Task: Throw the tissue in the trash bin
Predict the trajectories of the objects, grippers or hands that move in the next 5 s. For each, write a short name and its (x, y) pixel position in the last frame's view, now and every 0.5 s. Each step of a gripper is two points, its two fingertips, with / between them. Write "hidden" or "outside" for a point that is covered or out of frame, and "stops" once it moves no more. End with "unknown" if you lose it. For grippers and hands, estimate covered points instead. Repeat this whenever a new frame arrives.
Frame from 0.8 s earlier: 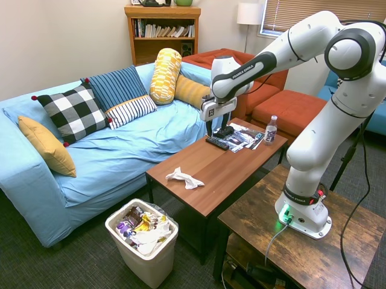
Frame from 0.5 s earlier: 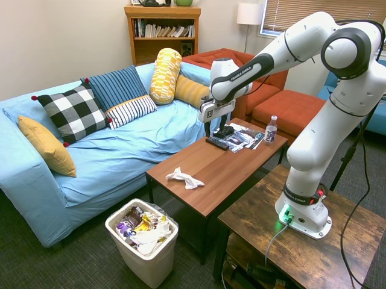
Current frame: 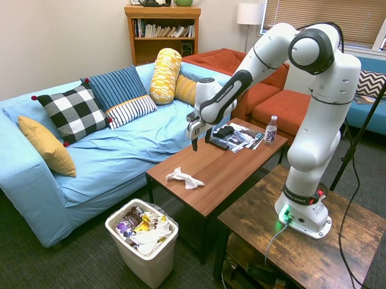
crumpled white tissue: (185, 179) (185, 179) (185, 179) (185, 179) (186, 179) (182, 178) (175, 177) (164, 184) (146, 207) (139, 213) (139, 219)
robot gripper with black fingers: (195, 151)/(207, 143) (190, 165)/(200, 157) (184, 179)/(194, 170) (180, 183)/(190, 174) (182, 183)/(188, 176) (178, 181)/(183, 176) (172, 178)/(175, 175) (162, 184)/(164, 182) (142, 207)/(144, 205) (135, 213)/(137, 212) (131, 216)/(141, 207)

